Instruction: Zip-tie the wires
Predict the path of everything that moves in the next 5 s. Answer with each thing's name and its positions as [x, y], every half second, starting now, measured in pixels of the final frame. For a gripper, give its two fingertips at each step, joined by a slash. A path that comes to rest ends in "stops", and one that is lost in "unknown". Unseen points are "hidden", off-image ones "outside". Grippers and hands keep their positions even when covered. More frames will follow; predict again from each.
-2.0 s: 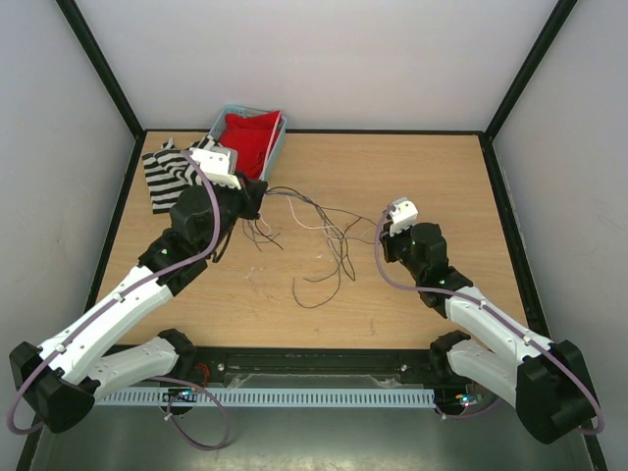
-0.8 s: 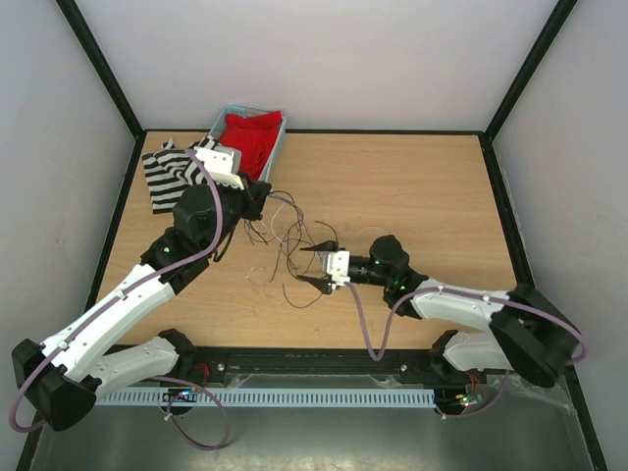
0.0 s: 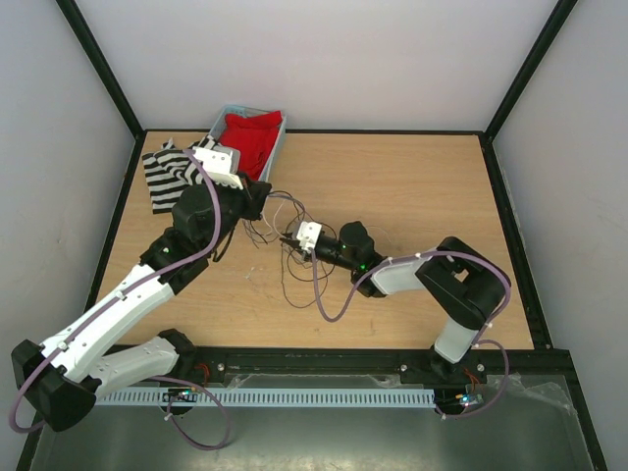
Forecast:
bundle of thin wires: [292, 240] [296, 242] [302, 243] [307, 241] [310, 240] [312, 239] [310, 239] [301, 244] [301, 247] [307, 249] [309, 250]
white zip tie: [277, 154] [271, 151] [269, 150] [267, 150] [266, 150] [265, 150] [266, 150] [270, 151] [280, 156] [290, 160] [293, 161]
robot's left gripper: [266, 182]/[268, 183] [262, 180]/[264, 181] [262, 181]/[264, 181] [260, 180]/[262, 181] [260, 180]/[262, 180] [259, 180]/[261, 180] [260, 180]/[262, 181] [261, 181]/[263, 181] [271, 186]/[273, 187] [280, 188]/[282, 189] [285, 190]/[286, 191]
robot's right gripper: [280, 238]/[280, 236] [297, 241]/[297, 241] [324, 243]/[324, 243] [341, 241]/[341, 241] [352, 241]/[352, 241] [359, 238]/[359, 238] [358, 241]/[358, 241] [345, 247]/[363, 227] [319, 200]/[336, 189] [304, 172]/[317, 171] [280, 173]/[286, 172]

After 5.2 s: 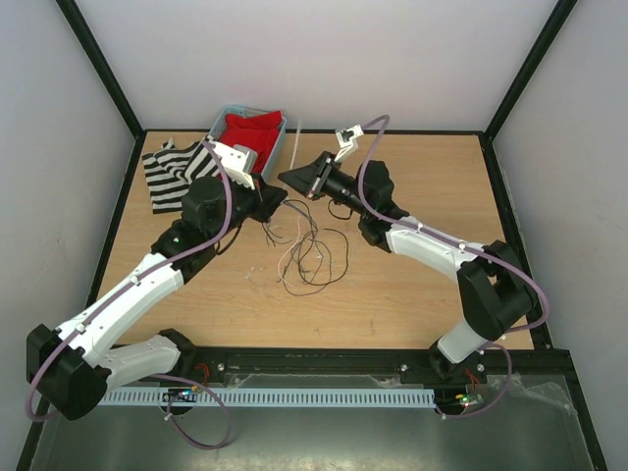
bundle of thin wires: [309, 250] [308, 246] [312, 247] [315, 244] [313, 243] [313, 241] [315, 240] [318, 241] [312, 244] [301, 242] [296, 244]
white zip tie: [293, 160] [291, 147] [294, 148] [296, 150] [297, 147] [298, 147] [300, 147] [300, 151] [278, 159] [259, 157] [258, 160]
robot's left gripper: [285, 190]/[287, 191] [288, 187]/[290, 188] [290, 195]/[292, 195] [279, 193]/[293, 197] [292, 186]/[296, 188] [296, 186]/[297, 186] [300, 187]/[301, 188] [306, 193]/[307, 193] [289, 202]/[289, 203] [284, 195]/[285, 195] [286, 200]/[286, 200]
robot's right gripper: [281, 173]/[281, 173] [283, 153]/[283, 153] [287, 155]/[287, 155] [286, 164]/[286, 164] [285, 166]/[285, 166] [286, 165]/[286, 165] [288, 165]/[288, 165] [293, 167]/[293, 167] [319, 166]/[341, 151] [315, 229]/[339, 206] [293, 221]/[317, 202]

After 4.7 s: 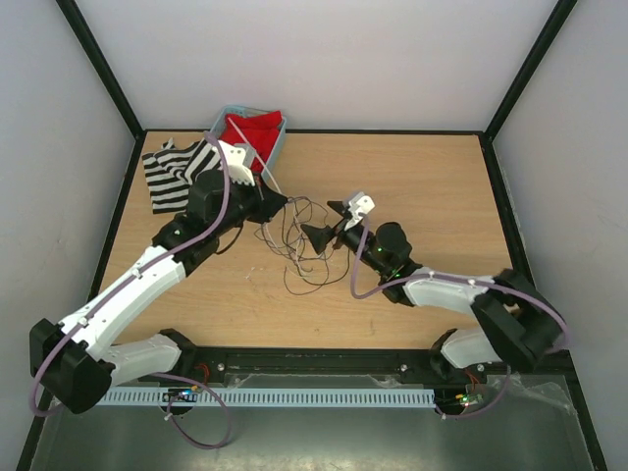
bundle of thin wires: [300, 243] [293, 245] [302, 243] [319, 240] [323, 238] [323, 230] [324, 226] [326, 227] [328, 227] [329, 231] [330, 234]
white zip tie: [260, 159] [257, 162] [273, 213] [301, 284] [310, 283] [313, 273] [319, 264] [329, 257] [331, 250] [333, 243] [333, 240]
robot's left gripper: [286, 198]/[286, 198] [284, 201]/[284, 202] [272, 198]/[272, 198] [276, 212]/[285, 216] [274, 257]/[287, 261] [292, 284]/[305, 300] [306, 259]/[323, 288] [322, 239]/[339, 270] [324, 228]/[339, 247] [321, 219]/[339, 238] [319, 216]/[339, 235]
robot's right gripper: [302, 224]/[326, 202] [295, 221]/[321, 206] [293, 207]/[320, 197] [313, 217]/[340, 207] [318, 209]/[345, 200] [320, 196]/[348, 190] [322, 195]/[350, 191] [321, 195]/[349, 192] [322, 196]/[349, 196] [321, 202]/[347, 204] [319, 198]/[346, 201]

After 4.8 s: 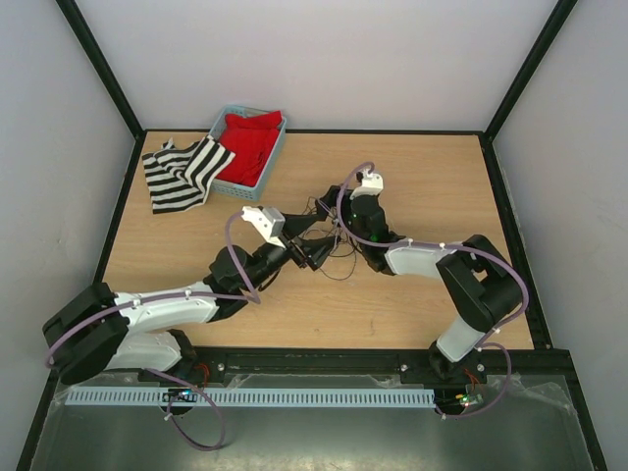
bundle of thin wires: [330, 234] [330, 234] [330, 235] [331, 235] [331, 237] [326, 241] [317, 242] [316, 239] [332, 209] [383, 180] [395, 173]
white zip tie: [335, 238] [329, 243] [328, 235] [330, 219] [318, 203] [298, 190] [293, 179] [291, 159] [331, 106] [407, 60] [404, 64]
robot's left gripper: [319, 215]/[338, 234] [319, 222]/[341, 240] [321, 212]/[343, 228] [331, 211]/[341, 219] [335, 213]/[335, 213] [309, 200]/[309, 200] [307, 195]/[308, 195] [305, 178]/[305, 178] [333, 133]/[333, 133] [424, 85]/[424, 85] [413, 97]/[414, 97]
robot's right gripper: [319, 199]/[346, 202] [317, 201]/[344, 205] [316, 203]/[343, 208] [316, 204]/[343, 209] [315, 205]/[341, 209] [316, 221]/[343, 217] [327, 248]/[350, 234] [333, 257]/[356, 240] [401, 205]/[432, 206] [439, 197]/[468, 207] [400, 208]/[421, 203]

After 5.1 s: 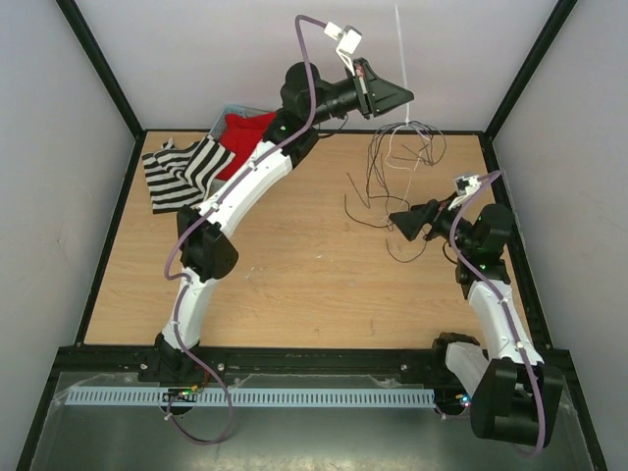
bundle of thin wires: [397, 171] [392, 160] [394, 160] [380, 179] [366, 199] [352, 218] [347, 227] [345, 248] stops
white zip tie: [403, 65] [394, 52] [394, 57] [377, 91] [360, 125] [343, 159] [334, 189] [331, 247] [323, 262] stops
robot's left gripper: [411, 93]/[411, 93] [404, 77]/[405, 77] [404, 86]/[404, 87] [384, 99]/[384, 99] [384, 89]/[384, 89] [349, 180]/[349, 180] [339, 210]/[339, 210] [330, 266]/[331, 266] [303, 264]/[309, 269] [258, 235]/[271, 237] [193, 177]/[222, 174]
robot's right gripper: [392, 214]/[411, 206] [358, 236]/[372, 230] [346, 222]/[359, 227] [367, 177]/[381, 182] [394, 147]/[412, 152] [393, 199]/[416, 205] [399, 205]/[425, 210] [401, 207]/[427, 211] [402, 209]/[428, 212] [409, 203]/[437, 207] [422, 222]/[450, 229]

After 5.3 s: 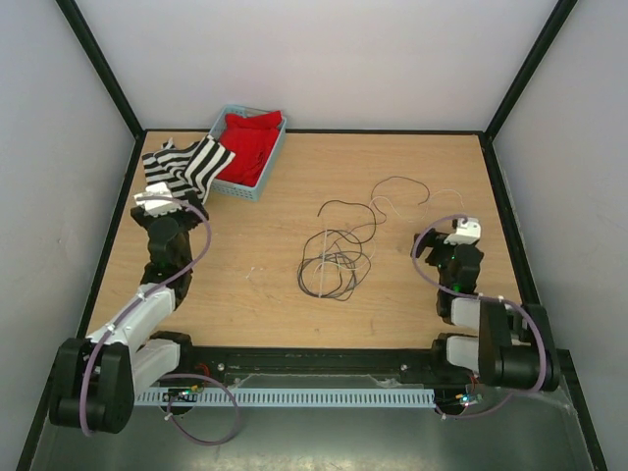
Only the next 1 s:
robot's left gripper: [158, 204]/[194, 193] [160, 217]/[195, 209] [184, 232]/[216, 233]
robot's right gripper: [417, 235]/[445, 239] [405, 231]/[435, 229] [405, 229]/[436, 228]

